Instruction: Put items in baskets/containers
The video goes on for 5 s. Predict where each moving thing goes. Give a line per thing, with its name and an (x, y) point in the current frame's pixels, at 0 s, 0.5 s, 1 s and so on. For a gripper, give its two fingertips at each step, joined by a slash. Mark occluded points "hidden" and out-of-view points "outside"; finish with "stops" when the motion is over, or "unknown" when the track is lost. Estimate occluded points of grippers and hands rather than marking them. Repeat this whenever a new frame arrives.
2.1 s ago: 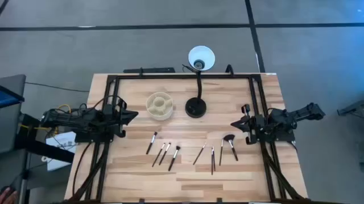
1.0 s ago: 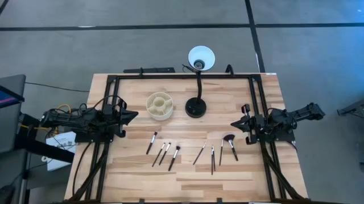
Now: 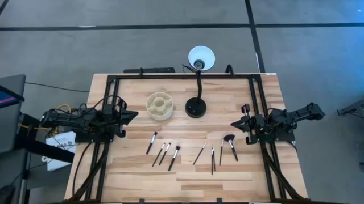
flat black makeup brush: (151, 143) (151, 143) (151, 143) (151, 143) (151, 143) (151, 143) (151, 143) (152, 143) (152, 143) (151, 132) (151, 121)
robot's left gripper: (138, 113)/(138, 113) (138, 113)/(138, 113) (138, 113)/(138, 113) (137, 107)/(137, 108) (150, 109)/(151, 114) (155, 129)/(156, 134) (150, 134)/(152, 138) (153, 134)/(155, 138) (156, 135)/(158, 139) (157, 136)/(157, 137) (159, 127)/(159, 127)
robot's right gripper: (231, 125)/(231, 125) (231, 124)/(231, 124) (231, 124)/(231, 124) (231, 124)/(231, 124) (235, 121)/(235, 121) (228, 115)/(228, 112) (228, 113)/(228, 108) (228, 109)/(229, 104) (229, 105)/(229, 101) stops

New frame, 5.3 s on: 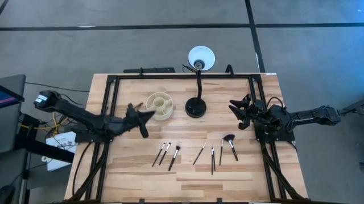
flat black makeup brush: (150, 116) (156, 105) (162, 109) (160, 113) stops
fan makeup brush: (231, 146) (231, 146) (231, 146) (231, 146) (231, 146) (231, 146) (231, 146) (230, 145) (228, 144) (208, 131) (185, 109)
robot's left gripper: (154, 111)/(154, 112) (162, 98)/(162, 98) (169, 105)/(169, 105) (169, 105)/(170, 108) (165, 100)/(167, 104) (163, 105)/(164, 109) (163, 105)/(164, 109) (163, 105)/(164, 109) (163, 105)/(164, 109) (164, 116)/(164, 121) (161, 115)/(161, 119)
robot's right gripper: (229, 105)/(229, 101) (229, 104)/(230, 100) (229, 104)/(230, 100) (229, 105)/(229, 101) (215, 115)/(216, 110) (208, 134)/(210, 129) (227, 146)/(231, 143) (229, 144)/(233, 142) (226, 141)/(227, 141) (205, 128)/(206, 127) (181, 107)/(182, 105)

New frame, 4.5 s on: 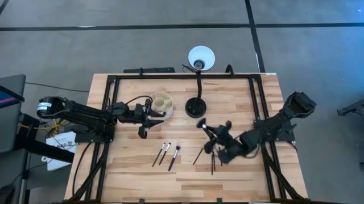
fan makeup brush: (207, 130) (183, 108) (168, 101) (162, 104) (162, 105) (163, 106) (165, 107) stops
robot's left gripper: (164, 117)/(164, 121) (161, 114)/(160, 118) (155, 116)/(154, 121) (155, 118)/(154, 122) (155, 118)/(154, 122) (155, 118)/(154, 123) (155, 121)/(154, 125) (155, 121)/(154, 125) (155, 120)/(154, 125) (156, 113)/(155, 117) (155, 112)/(155, 117)
robot's right gripper: (203, 127)/(204, 126) (180, 107)/(181, 105) (164, 101)/(165, 99) (158, 103)/(159, 101) (158, 103)/(160, 99) (154, 107)/(158, 99) (160, 103)/(164, 94) (201, 119)/(207, 112) (212, 144)/(219, 139) (216, 155)/(223, 152) (216, 154)/(222, 150)

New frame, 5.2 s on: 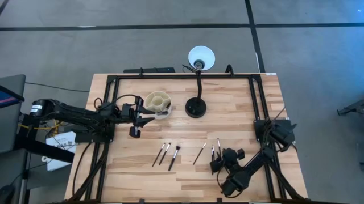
thin makeup brush: (220, 152) (220, 152) (220, 152) (220, 152) (222, 151) (220, 150) (210, 142) (191, 125) (172, 118) (165, 118) (161, 117)
robot's left gripper: (155, 113)/(155, 118) (155, 113)/(155, 118) (155, 113)/(155, 118) (155, 113)/(155, 118) (155, 113)/(155, 118) (156, 115)/(156, 119) (160, 121)/(159, 126) (160, 130)/(159, 134) (160, 118)/(159, 122) (158, 116)/(158, 120) (157, 117)/(157, 117)
robot's right gripper: (217, 152)/(223, 149) (218, 151)/(224, 149) (215, 154)/(219, 151) (217, 153)/(221, 151) (216, 150)/(220, 147) (217, 148)/(218, 147) (206, 138)/(206, 138) (188, 122)/(188, 121) (169, 116)/(169, 115) (158, 117)/(158, 117) (158, 118)/(158, 117)

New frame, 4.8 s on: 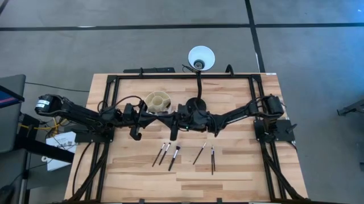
thin makeup brush: (160, 118) (162, 116) (160, 120) (160, 120) (160, 120) (159, 118) (153, 104) (149, 98) (148, 100) stops
robot's left gripper: (157, 117)/(157, 117) (158, 125)/(157, 127) (157, 118)/(156, 125) (156, 115)/(155, 120) (156, 117)/(156, 118) (158, 118)/(158, 118) (156, 99)/(157, 100) (148, 95)/(148, 96) (141, 92)/(142, 92) (146, 97)/(148, 99) (146, 97)/(150, 101)
robot's right gripper: (158, 118)/(158, 118) (158, 114)/(158, 114) (158, 118)/(158, 118) (158, 118)/(158, 118) (158, 119)/(158, 118) (159, 117)/(161, 113) (170, 129)/(172, 121) (169, 130)/(172, 123) (169, 130)/(172, 123) (169, 130)/(172, 124) (178, 138)/(182, 132)

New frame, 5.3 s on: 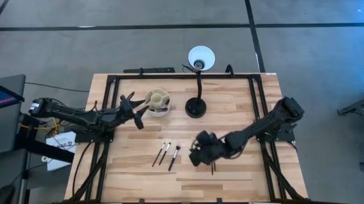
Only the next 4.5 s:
robot's left gripper: (145, 101)/(149, 106) (147, 108)/(149, 113) stops
robot's right gripper: (190, 150)/(195, 146) (211, 157)/(217, 154) (211, 155)/(215, 153) (213, 154)/(213, 153) (210, 153)/(210, 153) (205, 153)/(208, 151) (207, 151)/(208, 150) (208, 150)/(212, 147) stops

